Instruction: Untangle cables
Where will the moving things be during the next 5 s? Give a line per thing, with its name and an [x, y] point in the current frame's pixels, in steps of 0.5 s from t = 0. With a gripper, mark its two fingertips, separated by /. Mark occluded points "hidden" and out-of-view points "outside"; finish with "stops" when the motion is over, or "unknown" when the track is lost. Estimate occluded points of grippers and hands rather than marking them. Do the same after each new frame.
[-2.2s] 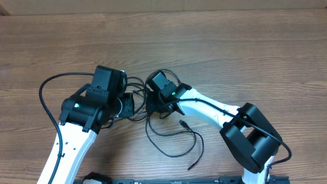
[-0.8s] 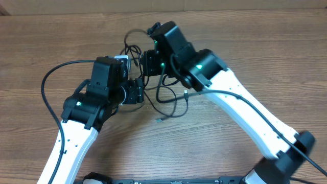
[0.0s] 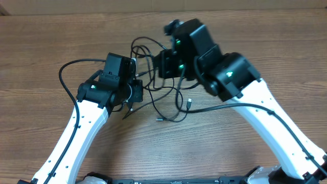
black cable with slim silver plug: [152, 64] [202, 66] [183, 69] [172, 70] [162, 69] [162, 67] [161, 66] [172, 65] [195, 60] [223, 63] [245, 74]
black cable with wide USB plug: [165, 94] [193, 102] [190, 106] [184, 106] [179, 105] [180, 105] [180, 105] [182, 108] [173, 102] [159, 107] [148, 123]
thin black cable with small plugs: [138, 95] [138, 95] [129, 98] stops
robot's left gripper: [136, 91]/[137, 91] [118, 95]/[118, 95] [125, 89]/[134, 89] [142, 85]/[150, 87] [152, 86]/[160, 89] [156, 87]/[163, 91] [158, 90]/[161, 91] [159, 93]/[160, 93] [152, 89]/[153, 89] [113, 83]/[113, 83] [107, 82]/[108, 82]
robot's right gripper: [158, 61]/[158, 61] [206, 47]/[206, 47] [196, 49]/[196, 49] [176, 48]/[176, 48] [169, 46]/[169, 46] [170, 44]/[170, 44] [168, 40]/[168, 40] [188, 40]/[188, 40] [228, 32]/[228, 32] [270, 34]/[270, 34] [297, 34]/[297, 34]

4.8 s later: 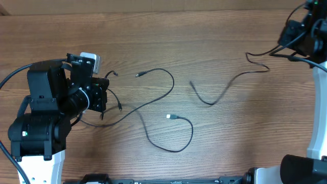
black cable with slim silver plug: [243, 74] [248, 75] [248, 75] [248, 75] [248, 75] [248, 75] [248, 75] [248, 74] [255, 70] [259, 67] [259, 67]
black cable with wide USB plug: [148, 122] [147, 125] [147, 129] stops
robot's left gripper: [107, 82]/[108, 82] [108, 84]/[109, 84] [105, 84]/[119, 87] [109, 84]/[123, 88] [110, 84]/[124, 88] [110, 86]/[124, 90] [110, 86]/[124, 90] [111, 86]/[125, 90] [111, 88]/[125, 92] [111, 88]/[125, 91] [111, 87]/[125, 89]
robot's right gripper: [290, 35]/[290, 35] [296, 32]/[305, 36] [268, 52]/[284, 68] [238, 59]/[246, 75] [227, 61]/[237, 82] [236, 62]/[247, 79] [240, 62]/[250, 75] [243, 67]/[243, 67] [263, 54]/[263, 54] outside [297, 59]/[301, 67]

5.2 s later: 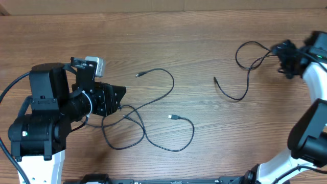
black cable with slim silver plug: [259, 67] [259, 67] [256, 62] [267, 60] [300, 78] [320, 101] [319, 97] stops
robot's left gripper: [111, 87]/[125, 90] [110, 91]/[124, 93] [110, 91]/[124, 93] [110, 91]/[124, 93] [110, 91]/[124, 92] [113, 92]/[127, 93] [116, 93]/[129, 94] [118, 93]/[129, 95] [106, 107]/[118, 110] [105, 118]/[117, 120] [101, 115]/[112, 116]
robot's right gripper: [272, 48]/[283, 64] [252, 54]/[266, 71] [251, 67]/[251, 67] [272, 44]/[272, 44] outside outside outside [296, 25]/[300, 45] [223, 48]/[243, 56] [159, 86]/[181, 77] [141, 102]/[160, 87]

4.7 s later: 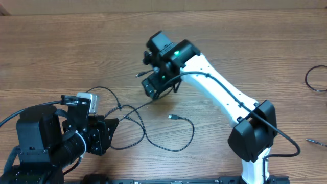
black cable with wide USB plug: [147, 129] [147, 129] [147, 129] [147, 129] [147, 129] [151, 116] [156, 102] [174, 67] [261, 62] [313, 81] [318, 101]
robot's left gripper: [105, 119]/[117, 121] [88, 109]/[101, 107] [84, 111]/[99, 107] [84, 112]/[101, 108] [85, 113]/[102, 109] [86, 114]/[103, 109] [85, 114]/[103, 109] [85, 113]/[103, 109] [86, 111]/[104, 107] [92, 107]/[109, 103] [94, 107]/[111, 103]
robot's right gripper: [149, 93]/[169, 80] [141, 108]/[158, 94] [138, 117]/[152, 103] [131, 117]/[140, 105] [131, 112]/[137, 105] [135, 111]/[136, 110] [142, 91]/[142, 91] [188, 34]/[188, 34] [295, 22]/[295, 22] outside outside

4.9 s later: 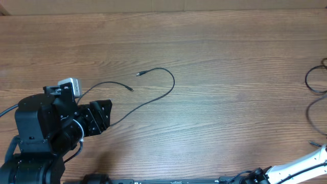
robot's left gripper: [93, 107]/[110, 103] [95, 107]/[111, 103] [94, 110]/[105, 108] [79, 137]/[94, 135] [71, 150]/[86, 145] [77, 139]/[91, 131] [88, 136]/[102, 128] [78, 145]/[93, 134] [78, 144]/[94, 131] [80, 144]/[97, 131] [81, 144]/[99, 130]
robot's right gripper: outside outside [254, 17]/[273, 23] [204, 41]/[227, 45] [161, 65]/[186, 65] [158, 76]/[182, 83] [147, 88]/[170, 96] [146, 87]/[169, 98] [153, 96]/[162, 102] [156, 94]/[163, 99] [157, 92]/[166, 98]

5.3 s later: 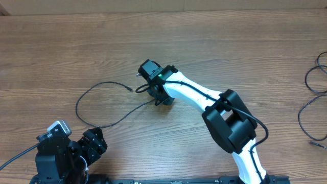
thin black cable with small plugs: [126, 97] [168, 84] [210, 71] [252, 73] [270, 87] stops
robot's left gripper: [81, 144]/[99, 130] [81, 144]/[99, 130] [83, 139]/[102, 125] [88, 133]/[107, 120] [92, 131]/[111, 120] [92, 133]/[112, 120] [90, 136]/[110, 123] [87, 136]/[108, 122] stops
robot's right gripper: [160, 95]/[165, 98] [169, 84]/[169, 84] [253, 36]/[253, 36] outside outside [315, 31]/[326, 56] [278, 55]/[295, 76] [266, 83]/[284, 106] [256, 97]/[267, 119] [265, 99]/[269, 119] [263, 98]/[267, 116]

